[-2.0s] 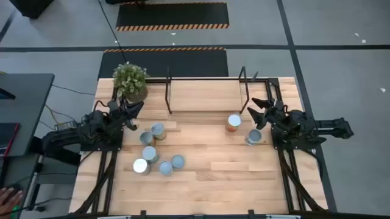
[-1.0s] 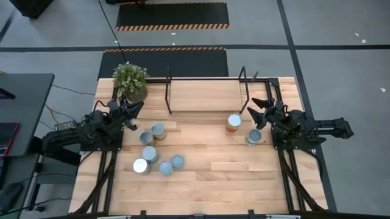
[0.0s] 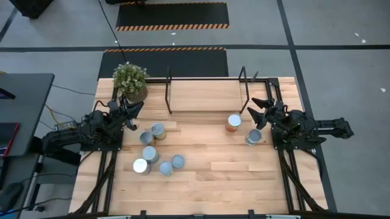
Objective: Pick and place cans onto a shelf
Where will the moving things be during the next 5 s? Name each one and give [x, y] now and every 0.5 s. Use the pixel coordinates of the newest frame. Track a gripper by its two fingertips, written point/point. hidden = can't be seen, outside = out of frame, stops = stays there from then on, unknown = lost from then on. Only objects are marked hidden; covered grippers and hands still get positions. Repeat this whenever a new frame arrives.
robot's left gripper: [143, 102]/[143, 103] [143, 102]/[143, 103] [137, 120]/[137, 121] [136, 127]/[135, 129] [144, 117]/[142, 124] [149, 123]/[147, 132] [153, 120]/[152, 128] [151, 111]/[153, 116] [152, 117]/[155, 124] [151, 124]/[156, 135] [152, 125]/[157, 137]
robot's right gripper: [247, 107]/[251, 98] [247, 107]/[252, 98] [256, 100]/[260, 91] [257, 101]/[259, 92] [241, 110]/[244, 99] [223, 117]/[227, 103] [199, 123]/[202, 109] [194, 129]/[195, 114] [196, 134]/[196, 119] [199, 139]/[198, 123] [198, 138]/[197, 123]

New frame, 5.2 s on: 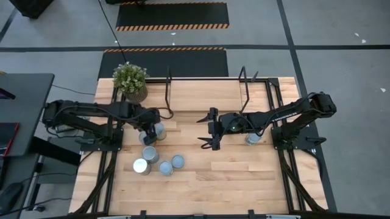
orange-labelled can: [148, 139] [148, 139] [148, 139] [148, 139] [148, 139] [148, 139] [149, 139] [151, 136] [154, 131] [162, 126] [172, 119]
yellow-green labelled can: [158, 131] [158, 131] [158, 131] [158, 131] [158, 131] [158, 131] [159, 131] [161, 130] [163, 129] [166, 128] [168, 127]
robot's left gripper: [151, 125]/[156, 137] [152, 123]/[157, 136] [150, 130]/[155, 142] [134, 130]/[141, 142] [131, 135]/[136, 147] [142, 133]/[146, 145] [143, 132]/[148, 144] [145, 132]/[151, 143] [145, 132]/[150, 142] [144, 117]/[150, 129] [167, 113]/[170, 126]

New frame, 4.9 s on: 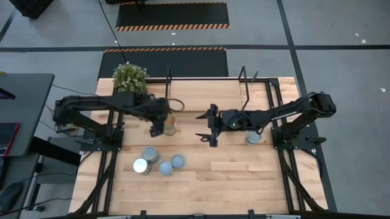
orange-labelled can: [168, 121] [189, 110] [191, 100] [190, 99] [190, 98] [190, 96] [190, 96] [190, 96] [186, 93] [181, 89] [180, 88]
robot's left gripper: [161, 112]/[164, 125] [187, 107]/[187, 120] [189, 93]/[189, 104] [187, 89]/[187, 103] [184, 82]/[184, 97] [181, 98]/[181, 114] [180, 108]/[181, 125] [189, 115]/[191, 131] [185, 119]/[188, 135] [179, 120]/[184, 135] [177, 123]/[181, 137]
robot's right gripper: [195, 133]/[196, 118] [207, 124]/[209, 109] [214, 125]/[217, 111] [213, 126]/[217, 112] [213, 124]/[217, 109] [216, 126]/[221, 113] [209, 124]/[213, 111] [200, 117]/[204, 104] [193, 105]/[196, 96] [189, 98]/[192, 90] [191, 101]/[194, 92]

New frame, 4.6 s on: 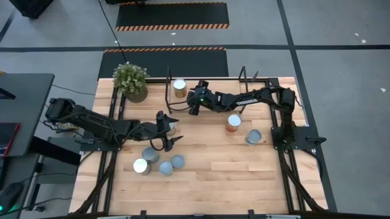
yellow-green labelled can: [168, 127] [168, 127] [168, 127] [168, 127] [178, 128] [188, 129] [190, 130] [191, 132] [192, 132] [191, 132] [190, 125]
robot's left gripper: [179, 121]/[183, 136] [177, 122]/[181, 137] [165, 125]/[170, 139] [147, 118]/[156, 130] [158, 111]/[167, 123] [168, 116]/[177, 127] [177, 116]/[185, 127] [178, 116]/[187, 127] [173, 118]/[180, 131] [176, 118]/[183, 130] [174, 117]/[180, 131]
robot's right gripper: [187, 98]/[190, 89] [190, 105]/[192, 95] [187, 127]/[185, 117] [187, 131]/[185, 118] [190, 132]/[188, 119] [194, 135]/[193, 121] [195, 136]/[193, 122] [194, 138]/[193, 126] [194, 140]/[193, 124] [190, 140]/[189, 126] [191, 133]/[191, 120]

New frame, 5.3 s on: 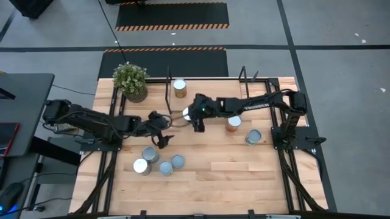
yellow-green labelled can: [190, 115] [180, 104] [180, 103] [179, 101] stops
robot's left gripper: [169, 123]/[174, 136] [168, 125]/[173, 138] [168, 125]/[173, 138] [167, 125]/[173, 138] [167, 125]/[173, 138] [167, 125]/[173, 138] [167, 125]/[172, 138] [156, 126]/[161, 141] [139, 148]/[144, 163] [119, 162]/[129, 174] [129, 165]/[134, 179]
robot's right gripper: [187, 120]/[188, 107] [177, 109]/[179, 96] [178, 103]/[181, 91] [176, 104]/[180, 92] [176, 104]/[181, 91] [177, 104]/[180, 89] [184, 106]/[184, 91] [185, 105]/[186, 90] [194, 119]/[194, 104] [193, 128]/[192, 113] [192, 127]/[191, 112]

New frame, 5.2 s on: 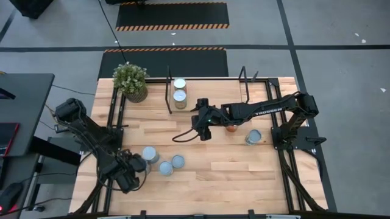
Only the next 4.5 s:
pale can with silver lid: [142, 167] [143, 166] [144, 166] [163, 158] [185, 130] [189, 126] [192, 123] [195, 119] [193, 117] [192, 114]
robot's left gripper: [134, 163]/[138, 178] [142, 161]/[147, 176] [142, 165]/[146, 176] [159, 149]/[163, 162] [182, 123]/[185, 135] [188, 114]/[191, 126] [190, 114]/[193, 126] [190, 114]/[193, 126] [190, 112]/[193, 126] [185, 103]/[189, 120]
robot's right gripper: [192, 127]/[191, 112] [192, 128]/[190, 113] [195, 126]/[194, 110] [203, 121]/[202, 105] [201, 131]/[200, 116] [194, 128]/[196, 112] [189, 127]/[191, 111] [188, 124]/[190, 111] [189, 123]/[191, 110] [192, 120]/[194, 107]

